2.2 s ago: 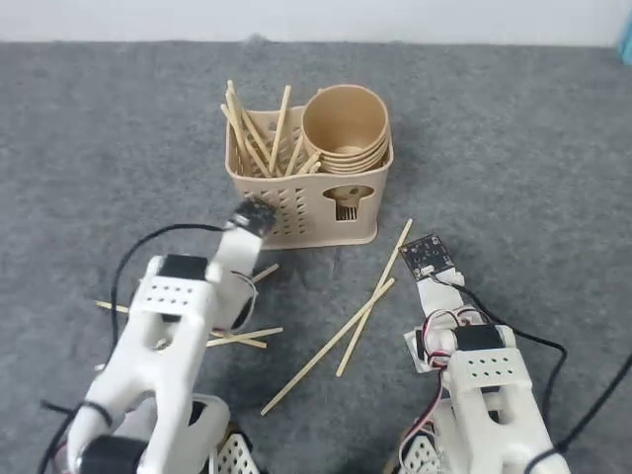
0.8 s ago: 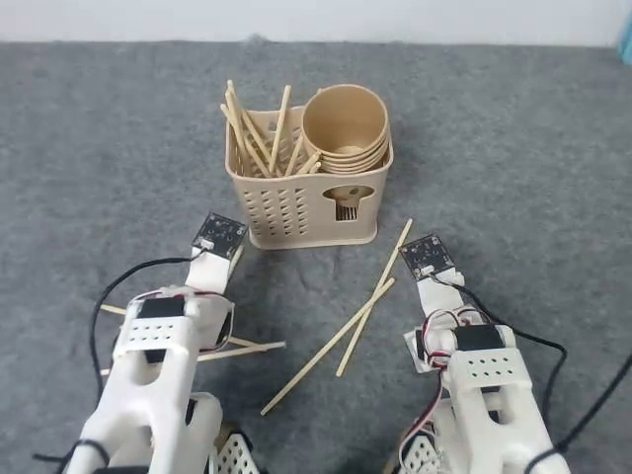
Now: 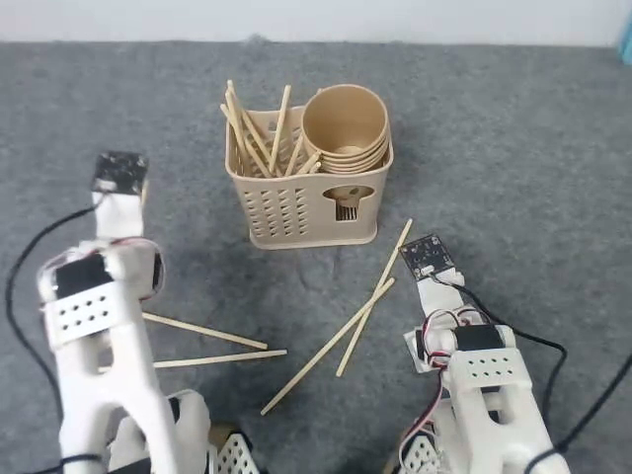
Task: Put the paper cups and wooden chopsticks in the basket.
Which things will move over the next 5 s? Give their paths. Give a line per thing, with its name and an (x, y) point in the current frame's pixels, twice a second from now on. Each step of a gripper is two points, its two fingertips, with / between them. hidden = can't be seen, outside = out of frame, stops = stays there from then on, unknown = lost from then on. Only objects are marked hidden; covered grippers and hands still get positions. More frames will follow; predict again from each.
wooden chopstick: (128, 265) (92, 163) (146, 87) (242, 67) (249, 94) (255, 121) (261, 143) stops
left gripper: (125, 255)/(133, 256) (89, 166)/(98, 164) (151, 96)/(166, 90) (230, 45)/(240, 41) (176, 91)/(185, 88) (121, 136)/(131, 134) (85, 184)/(94, 181) (121, 237)/(130, 235) (129, 260)/(138, 257) (119, 262)/(127, 258) (109, 264)/(116, 259)
right gripper: (421, 334)/(430, 330) (421, 334)/(430, 330) (421, 334)/(430, 330) (421, 334)/(430, 330) (420, 334)/(429, 330) (420, 334)/(429, 330) (421, 328)/(431, 325) (425, 302)/(442, 302) (418, 285)/(436, 287) (404, 276)/(418, 278) (391, 266)/(401, 268)

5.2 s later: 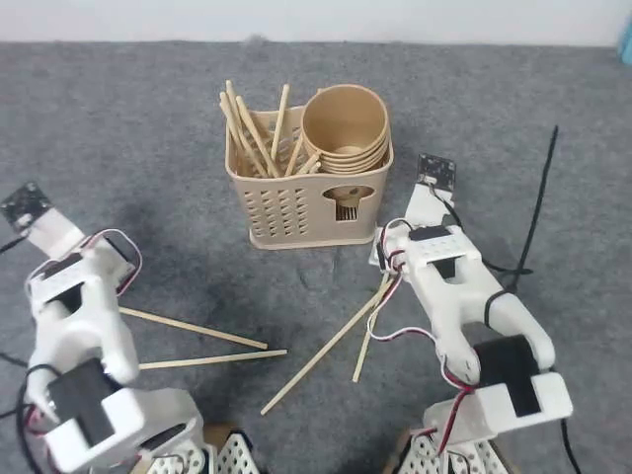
wooden chopstick: (378, 300) (401, 280) (420, 180) (352, 111) (286, 79) (292, 119) (295, 143) stops
wooden chopstick: (328, 347) (329, 344) (329, 348) (329, 348) (329, 348) (329, 348) (329, 348) (329, 348) (329, 348) (329, 355) (330, 367)
right gripper: (385, 262)/(394, 264) (415, 228)/(423, 230) (439, 134)/(451, 137) (353, 77)/(373, 77) (279, 41)/(295, 38) (295, 150)/(315, 136) (303, 274)/(322, 252) (303, 363)/(314, 339) (305, 368)/(315, 344) (306, 372)/(314, 352) (305, 377)/(310, 361)

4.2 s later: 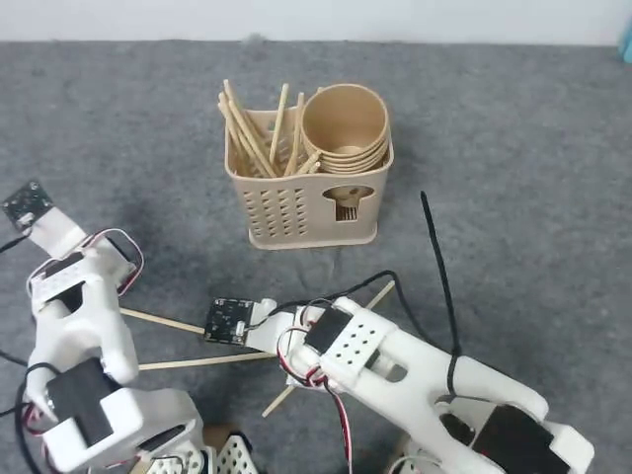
wooden chopstick: (329, 348) (330, 359) (331, 371) (332, 383) (326, 336) (309, 216) (304, 126) (275, 137) (263, 141) stops
left gripper: (105, 265)/(112, 260) (105, 265)/(112, 260) (105, 265)/(112, 260) (105, 265)/(112, 260) (105, 265)/(112, 260) (105, 265)/(112, 260) (105, 265)/(112, 260) (105, 265)/(112, 260) (101, 274)/(110, 267) (96, 290)/(107, 280) (94, 312)/(109, 297)
right gripper: (306, 369)/(316, 346) (305, 374)/(312, 356) (304, 379)/(309, 365) (303, 383)/(305, 375) (296, 324)/(302, 317) (295, 202)/(309, 198) (298, 116)/(319, 112) (284, 105)/(307, 96) (300, 164)/(320, 155) (336, 270)/(350, 262) (357, 333)/(368, 326)

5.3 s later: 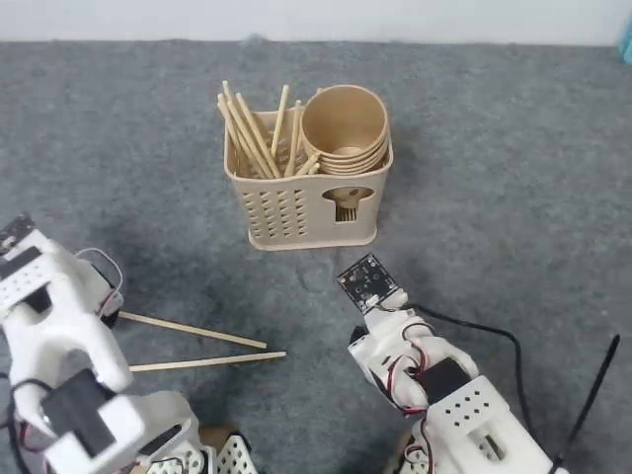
wooden chopstick: (180, 328) (180, 328) (178, 325) (161, 358) (144, 297) (126, 173) (147, 56) (196, 79) (231, 127) (248, 144) (248, 144)
wooden chopstick: (193, 362) (193, 362) (191, 361) (183, 390) (177, 400) stops
left gripper: (97, 330)/(114, 312) (97, 325)/(119, 303) (102, 321)/(125, 296) (101, 317)/(112, 306) (86, 245)/(95, 238) (59, 132)/(71, 123) (68, 24)/(83, 15) (132, 28)/(146, 23) (153, 40)/(204, 33) (141, 89)/(216, 76) (95, 274)/(145, 240)

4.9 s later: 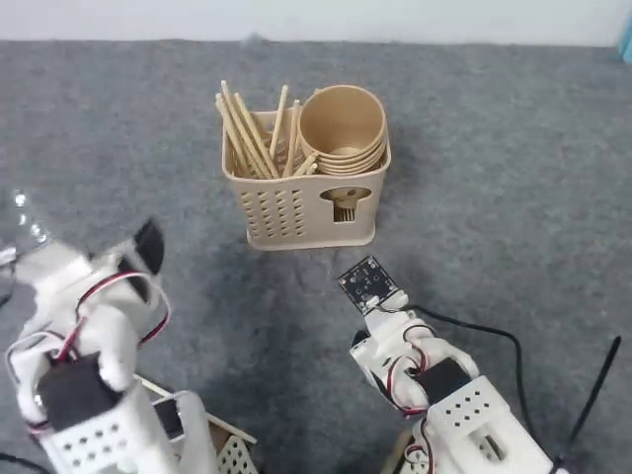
wooden chopstick: (175, 399) (175, 399) (174, 398) (159, 395) (102, 364) (25, 256) (78, 111) (157, 57) (207, 113) (240, 146) (238, 147)
left gripper: (97, 255)/(152, 219) (87, 351)/(115, 324) (104, 364)/(124, 345) (91, 352)/(104, 341) (43, 316)/(48, 309) (0, 239)/(0, 229) (39, 109)/(50, 100) (102, 47)/(121, 41) (154, 74)/(177, 74) (172, 78)/(225, 83) (153, 106)/(256, 118)
right gripper: (357, 337)/(366, 331) (357, 337)/(366, 331) (357, 337)/(366, 331) (357, 337)/(366, 331) (357, 337)/(366, 331) (357, 337)/(366, 331) (357, 337)/(366, 331) (357, 337)/(366, 331) (357, 335)/(366, 330) (357, 332)/(366, 327) (366, 316)/(375, 312)

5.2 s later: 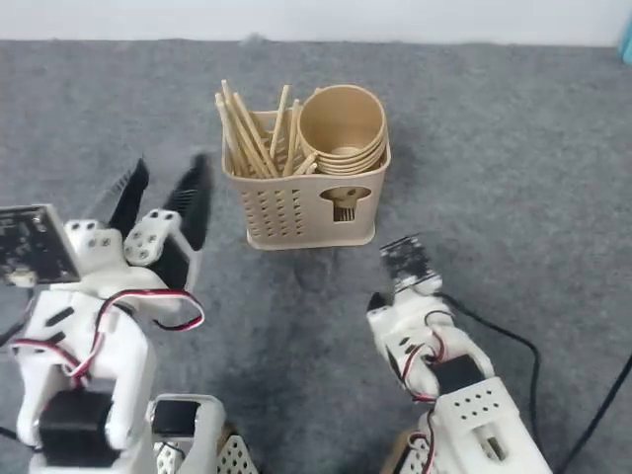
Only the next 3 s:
left gripper: (142, 157)/(204, 153) (151, 243)/(166, 235) (170, 259)/(183, 256) (185, 273)/(196, 270) (190, 284)/(201, 282) (192, 292)/(203, 289) (195, 299)/(204, 297)
right gripper: (374, 295)/(383, 292) (437, 260)/(446, 257) (464, 271)/(473, 268) (449, 295)/(458, 292) (437, 319)/(446, 317) (440, 323)/(449, 321) (443, 326)/(452, 325)

